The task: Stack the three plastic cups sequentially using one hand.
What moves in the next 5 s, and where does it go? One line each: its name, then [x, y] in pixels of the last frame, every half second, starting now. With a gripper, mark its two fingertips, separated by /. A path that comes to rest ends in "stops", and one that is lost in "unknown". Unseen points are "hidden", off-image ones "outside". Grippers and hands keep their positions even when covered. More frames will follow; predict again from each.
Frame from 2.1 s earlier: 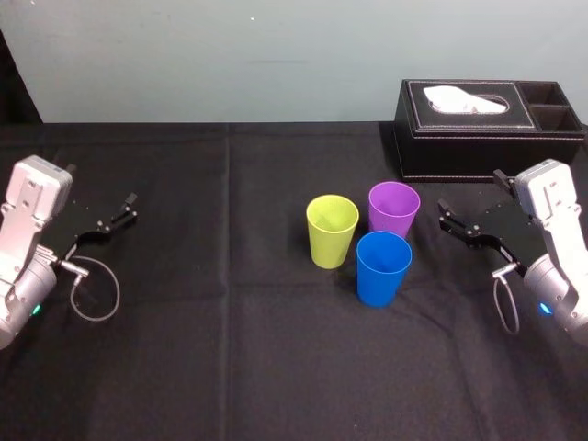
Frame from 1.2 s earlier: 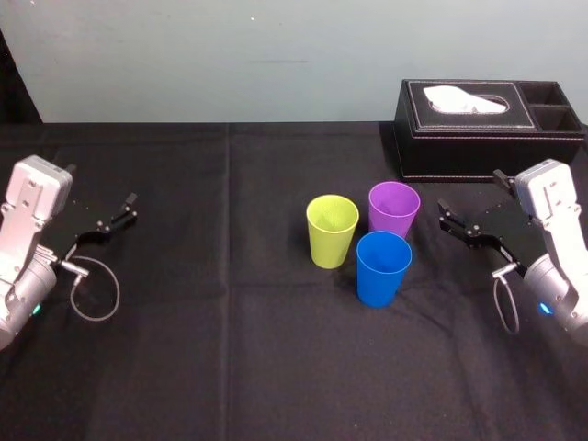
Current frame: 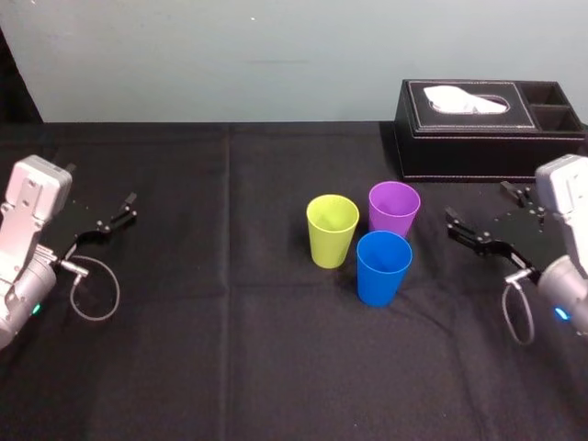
blue plastic cup: [382, 268] [382, 268] [382, 268] [382, 268] [382, 268] [382, 268] [382, 268] [382, 268] [382, 268] [370, 244] [354, 213]
robot's right gripper: [449, 211]/[500, 188] [463, 278]/[511, 249] [424, 337]/[468, 302] [386, 319]/[433, 290] [368, 300]/[415, 275] [361, 287]/[409, 263] [354, 279]/[403, 256] [347, 275]/[395, 252] [351, 273]/[391, 254] [354, 270]/[389, 254] [335, 220]/[371, 201]

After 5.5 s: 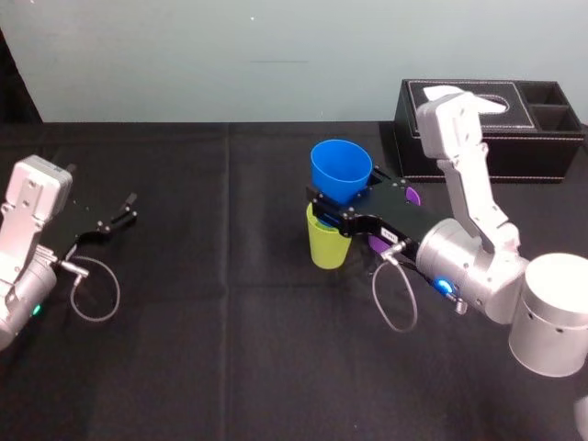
blue plastic cup: [339, 182] [333, 182] [334, 186] [334, 190] [332, 225] stops
robot's right gripper: [310, 186]/[346, 168] [305, 186]/[340, 170] [307, 190]/[342, 174] [307, 195]/[343, 179] [301, 198]/[350, 177] [341, 191]/[392, 166] [398, 230]/[448, 206] [391, 253]/[439, 232] [376, 248]/[424, 229] [366, 237]/[413, 220] [364, 225]/[412, 210]

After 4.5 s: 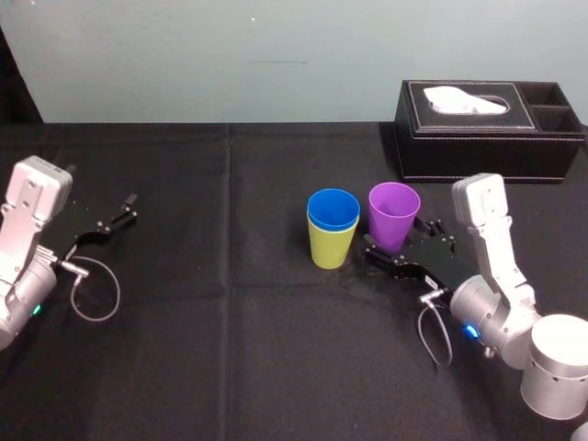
purple plastic cup: [392, 217] [392, 217] [392, 217] [392, 216] [386, 210] [374, 197] [362, 183] [352, 175] [345, 176] [338, 177] [335, 185]
robot's right gripper: [366, 237]/[413, 220] [364, 225]/[412, 210] [362, 223]/[410, 209] [368, 221]/[403, 210] [371, 209]/[405, 199] [372, 166]/[407, 154] [344, 175]/[379, 158] [320, 190]/[354, 172] [317, 187]/[351, 170] [313, 184]/[346, 168] [312, 196]/[344, 179]

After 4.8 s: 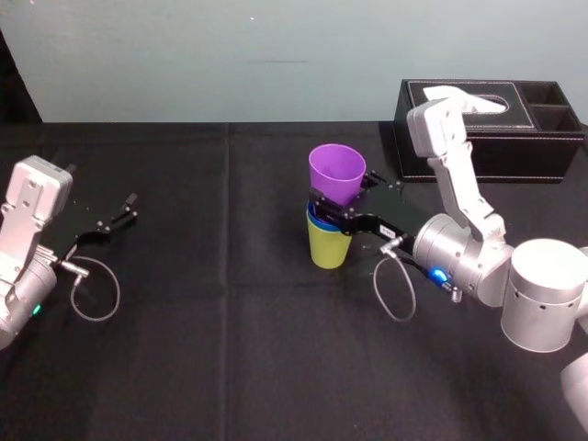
purple plastic cup: [335, 183] [335, 187] [333, 219] stops
robot's right gripper: [312, 193]/[345, 176] [312, 196]/[345, 179] [306, 200]/[352, 176] [329, 186]/[376, 165] [389, 177]/[441, 169] [380, 201]/[430, 191] stops

